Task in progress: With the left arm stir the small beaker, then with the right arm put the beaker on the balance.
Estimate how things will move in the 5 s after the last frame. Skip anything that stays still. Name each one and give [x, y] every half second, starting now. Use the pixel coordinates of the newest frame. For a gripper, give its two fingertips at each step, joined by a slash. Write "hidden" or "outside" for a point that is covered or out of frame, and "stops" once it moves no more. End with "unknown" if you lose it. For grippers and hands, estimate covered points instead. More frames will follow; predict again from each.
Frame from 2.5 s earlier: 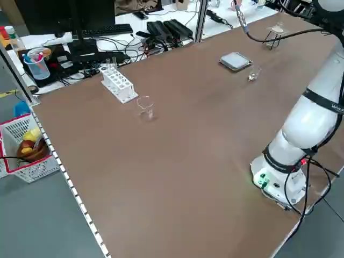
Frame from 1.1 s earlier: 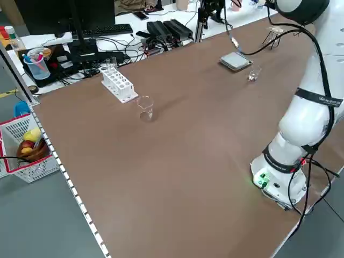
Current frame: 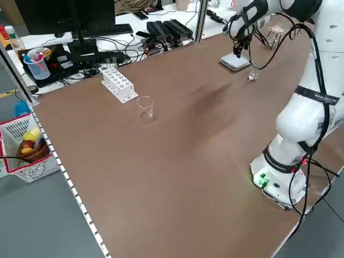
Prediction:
left gripper: [238, 58]/[240, 55] [242, 62]/[244, 59] [246, 67]/[248, 63] [250, 71]/[253, 67] [251, 70]/[253, 67] [252, 69]/[254, 66] [253, 68]/[255, 66] [254, 68]/[255, 66] [254, 68]/[255, 66] stops

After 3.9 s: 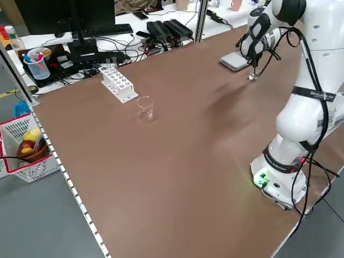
glass stirring rod: [252, 71] [252, 71] [252, 71] [253, 70] [256, 67] [258, 64] [260, 61] [260, 62] [258, 65] [257, 69] [257, 68]
left gripper: [254, 68]/[255, 66] [255, 67]/[256, 65] [255, 66]/[257, 65] [257, 63]/[258, 62] [259, 59]/[260, 58] [261, 56]/[262, 55] [264, 54]/[265, 53] [263, 55]/[265, 54] [262, 58]/[263, 57] [260, 62]/[261, 61] [260, 61]/[261, 60]

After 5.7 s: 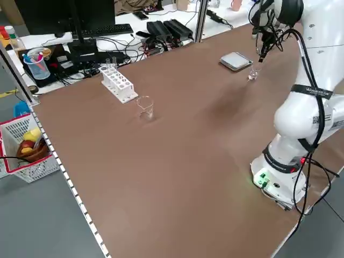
glass stirring rod: [256, 70] [257, 69] [257, 69] [257, 69] [257, 69] [258, 68] [258, 67] [258, 66] [258, 66] [258, 66] [258, 63]
left gripper: [260, 62]/[261, 61] [260, 62]/[261, 61] [261, 61]/[262, 60] [261, 61]/[262, 60] [261, 62]/[262, 61] [261, 61]/[262, 60] [262, 60]/[263, 58] [262, 59]/[263, 57] [261, 58]/[263, 57] [261, 58]/[262, 57] [261, 55]/[262, 54]

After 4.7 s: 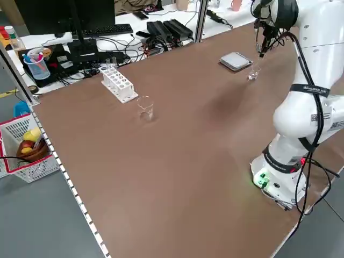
glass stirring rod: [257, 66] [258, 61] [259, 57] [255, 54] [227, 56] [200, 58] [175, 69] [155, 81] [150, 89] [146, 96] [145, 100]
left gripper: [261, 58]/[262, 57] [262, 54]/[263, 53] [263, 49]/[264, 48] [258, 46]/[259, 45] [229, 47]/[230, 46] [200, 49]/[201, 48] [174, 60]/[176, 59] [153, 72]/[155, 71] [147, 81]/[149, 80] [144, 88]/[145, 87] [142, 93]/[144, 92]

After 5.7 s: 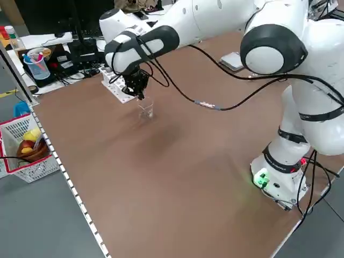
left gripper: [140, 99]/[142, 98] [141, 100]/[143, 99] [142, 100]/[143, 99] [141, 101]/[144, 99] [140, 102]/[145, 99] [139, 103]/[144, 99] [138, 104]/[143, 100] [139, 93]/[146, 89] [144, 73]/[150, 69] [148, 53]/[154, 50] [156, 39]/[163, 34]

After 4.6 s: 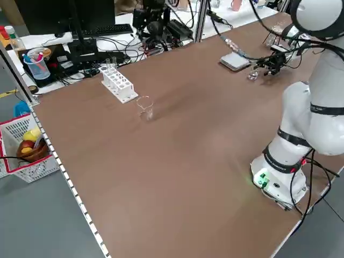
small glass beaker: [254, 73] [254, 73] [254, 73] [254, 73] [253, 70] [249, 63] [246, 57] [242, 54] [239, 54] stops
left gripper: [148, 49]/[155, 46] [158, 36]/[165, 31] [167, 23]/[175, 17] [177, 9]/[185, 3] [177, 10]/[185, 3] [178, 10]/[187, 3] [178, 11]/[188, 4] [177, 12]/[191, 7] [175, 15]/[193, 10] stops
right gripper: [254, 68]/[264, 75] [252, 69]/[262, 75] [251, 70]/[259, 75] [250, 70]/[257, 75] [249, 64]/[255, 69] [246, 58]/[252, 62] [243, 51]/[249, 55] [240, 49]/[245, 53] [236, 50]/[242, 54] stops

